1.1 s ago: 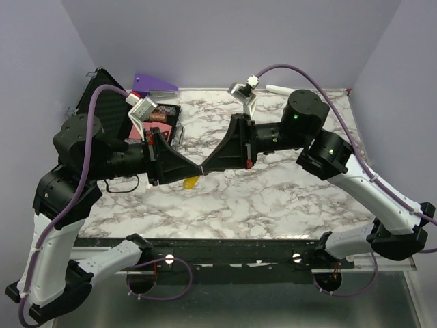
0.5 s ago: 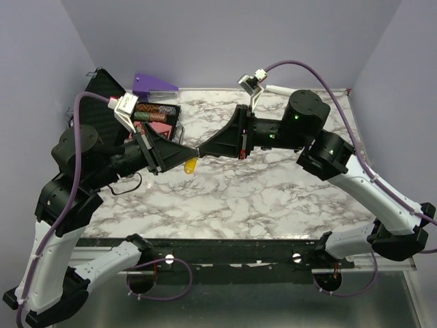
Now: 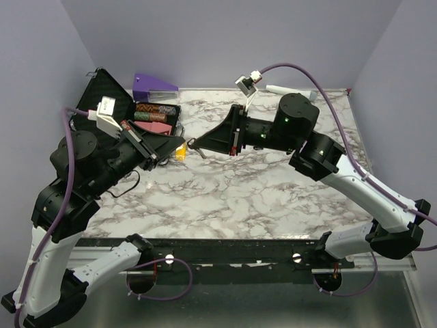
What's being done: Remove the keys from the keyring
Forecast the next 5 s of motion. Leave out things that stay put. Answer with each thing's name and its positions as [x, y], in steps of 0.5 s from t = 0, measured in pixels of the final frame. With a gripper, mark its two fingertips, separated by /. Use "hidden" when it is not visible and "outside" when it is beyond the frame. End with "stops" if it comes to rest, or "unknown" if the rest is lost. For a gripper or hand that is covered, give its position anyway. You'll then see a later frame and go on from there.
yellow key tag: [180, 152] [176, 145] [177, 142] [177, 140] [174, 143] [173, 150] [173, 172] [185, 193] [186, 193] [186, 194] [191, 189]
metal keyring with key: [195, 147] [188, 141] [186, 141] [185, 141] [189, 146] [219, 153] [229, 173] [237, 180] [249, 177] [251, 164] hidden
robot's left gripper: [181, 137]/[181, 137] [176, 131]/[176, 131] [179, 125]/[179, 125] [177, 126]/[177, 126] [175, 129]/[175, 129] [174, 138]/[174, 138] [173, 157]/[173, 157] [190, 184]/[190, 184] stops
robot's right gripper: [195, 142]/[195, 142] [187, 137]/[187, 137] [180, 136]/[180, 136] [180, 137]/[180, 137] [187, 142]/[187, 142] [218, 149]/[218, 149] [235, 168]/[235, 168] [239, 175]/[239, 175] [250, 172]/[250, 172] [247, 159]/[257, 160] [247, 160]/[270, 162]

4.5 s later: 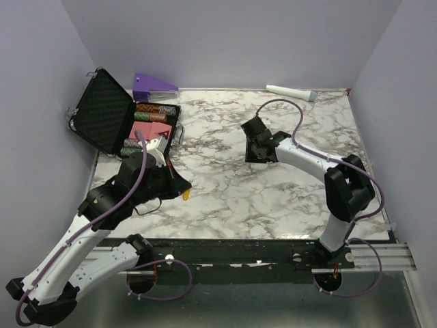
yellow key tag: [186, 194] [191, 190] [196, 185] [204, 170] [208, 144] [208, 144] [209, 151] [214, 174] stops
robot's left gripper: [191, 185]/[191, 185] [190, 185]/[190, 185] [197, 180]/[197, 180] [210, 164]/[210, 164] [210, 132]/[210, 132] [210, 139]/[210, 139] [203, 139]/[222, 139] [197, 130]/[220, 129] [176, 160]/[198, 162] [165, 185]/[186, 189] [160, 183]/[181, 188]
robot's right gripper: [248, 160]/[256, 160] [246, 160]/[269, 162] [261, 170]/[284, 174] [272, 175]/[295, 182] [277, 179]/[300, 188] [278, 180]/[301, 189] [277, 182]/[300, 190] [275, 181]/[298, 190] [269, 175]/[290, 183] [266, 182]/[284, 189] [278, 192]/[293, 202]

